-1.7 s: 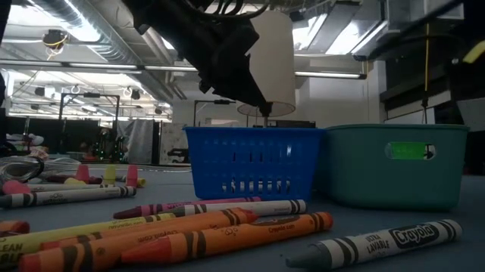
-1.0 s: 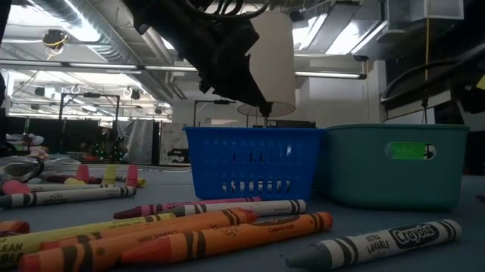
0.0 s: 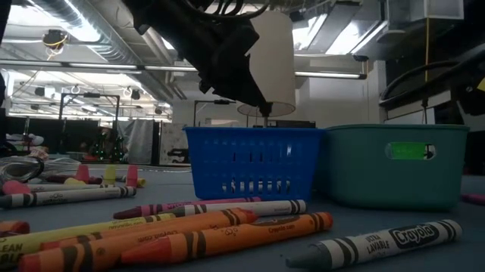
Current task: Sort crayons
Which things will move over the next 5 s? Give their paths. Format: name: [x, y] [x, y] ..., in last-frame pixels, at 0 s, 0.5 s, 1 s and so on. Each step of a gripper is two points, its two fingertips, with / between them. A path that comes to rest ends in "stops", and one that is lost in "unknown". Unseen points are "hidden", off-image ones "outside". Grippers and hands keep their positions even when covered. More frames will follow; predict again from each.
pink crayon: hidden hidden hidden [394, 68] [364, 71] hidden hidden hidden hidden hidden hidden
robot's left gripper: [259, 105]/[264, 103] [259, 105]/[264, 103] [259, 105]/[264, 103] [260, 97]/[263, 95] [198, 91]/[192, 82] [117, 119]/[105, 113] [53, 174]/[41, 174] [54, 198]/[43, 200] [56, 199]/[46, 201] [55, 199]/[49, 201] [50, 198]/[49, 198]
robot's right gripper: outside outside [418, 82]/[419, 83] [362, 37]/[362, 39] [335, 53]/[336, 55] [325, 62]/[333, 71] stops

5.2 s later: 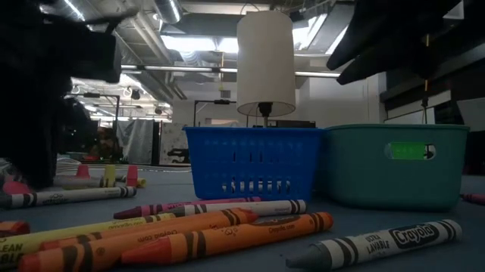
gray crayon: [70, 182] [102, 101] hidden hidden hidden hidden hidden hidden hidden hidden hidden
red-orange crayon: hidden hidden hidden hidden hidden hidden hidden hidden hidden [478, 193] [429, 89]
robot's left gripper: [47, 190]/[46, 190] [102, 109]/[101, 109] [237, 69]/[237, 68] [254, 82]/[258, 77] stops
robot's right gripper: [330, 65]/[339, 78] [348, 71]/[355, 86] [397, 80]/[399, 98] outside outside outside outside outside outside outside [461, 89]/[461, 89]

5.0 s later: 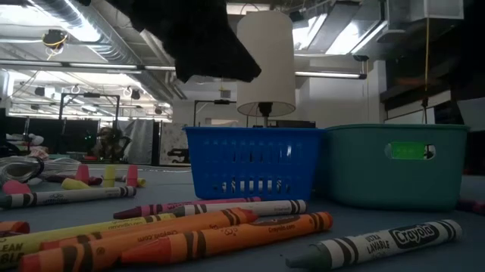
red-orange crayon: [426, 82] [339, 84] [263, 107] hidden hidden hidden hidden hidden hidden hidden hidden
gray crayon: [117, 178] [117, 178] [117, 178] [117, 178] [117, 178] [117, 178] [118, 178] [121, 178] [132, 163] [158, 127] [184, 90]
robot's left gripper: [256, 79]/[260, 74] [234, 42]/[236, 37] [176, 71]/[176, 69] [158, 82]/[156, 80] [129, 124]/[125, 123] [123, 159]/[117, 159] [115, 180]/[109, 181] [109, 183]/[107, 184] [114, 180]/[114, 180] [146, 153]/[146, 153] [189, 96]/[189, 96]
robot's right gripper: [449, 83]/[449, 83] [339, 83]/[339, 82] [265, 105]/[265, 105] [279, 132]/[279, 132] [271, 129]/[271, 129] [271, 127]/[272, 127] [271, 85]/[272, 88] [343, 49]/[342, 52] outside outside outside

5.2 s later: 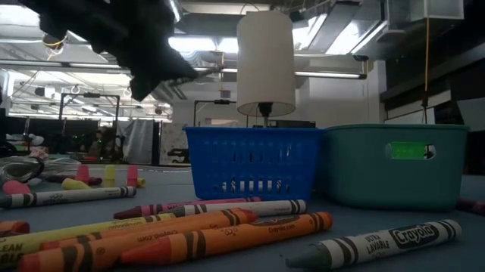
gray crayon: [194, 76] [223, 82] [252, 89] hidden hidden hidden hidden hidden hidden hidden hidden
pink crayon: [471, 205] [471, 205] [471, 205] [471, 205] [468, 204] [460, 204] [450, 203] [439, 193] [430, 128] [366, 74] [327, 71]
blue basket: [254, 163] [254, 163] [254, 163] [254, 163] [252, 163] [248, 163] [234, 163] [192, 162] stops
teal bin: [392, 166] [392, 166] [392, 166] [392, 166] [389, 166] [384, 166] [368, 166] [326, 165] stops
robot's left gripper: [195, 79]/[195, 79] [221, 72]/[221, 71] [255, 97]/[256, 96] [267, 99]/[267, 97] [265, 102]/[269, 94] [265, 102]/[269, 94] [265, 102]/[269, 94] [265, 102]/[269, 94] [265, 100]/[270, 92] [256, 50]/[259, 42] [192, 51]/[190, 44]
robot's right gripper: outside outside outside outside outside outside outside outside outside [408, 39]/[410, 40] [344, 87]/[345, 85]

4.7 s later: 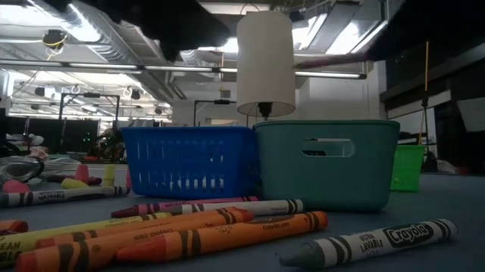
pink crayon: [333, 60] [323, 79] [312, 97] [303, 112] hidden hidden hidden hidden hidden hidden hidden
robot's left gripper: [230, 43]/[230, 36] [188, 53]/[186, 46] [188, 53]/[186, 46] [188, 53]/[185, 46] [188, 54]/[185, 47] [174, 85]/[171, 80] [143, 100]/[138, 95] stops
robot's right gripper: [372, 54]/[374, 53] [339, 95]/[339, 93] [334, 102]/[333, 100] [332, 105]/[331, 102] [346, 118]/[345, 114] [348, 122]/[344, 111] [360, 84]/[355, 77] outside/[469, 39] outside [427, 172]/[383, 162] [441, 222]/[393, 202]

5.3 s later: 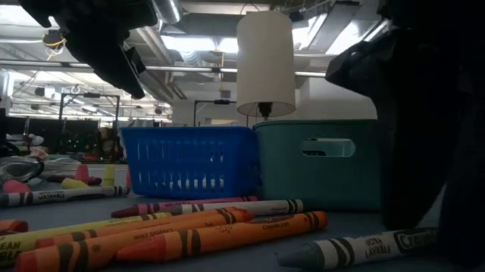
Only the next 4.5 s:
gray crayon: [376, 246] [371, 245] [373, 245] [301, 132] [228, 53] [204, 82] hidden hidden hidden hidden
orange crayon: [13, 226] [13, 226] [13, 226] [13, 226] [13, 226] [13, 226] [13, 226] [13, 226] [16, 225] [23, 224]
robot's left gripper: [144, 99]/[138, 94] [136, 96]/[130, 91] [114, 89]/[104, 82] [63, 56]/[42, 41] [35, 26]/outside outside outside outside outside [28, 173]/outside
robot's right gripper: [446, 260]/[396, 231] outside/[427, 252] [457, 263]/[452, 260] [440, 70]/[436, 71] [245, 58]/[244, 59] [219, 87]/[220, 87] [218, 87]/[219, 90] [212, 83]/[214, 87] stops

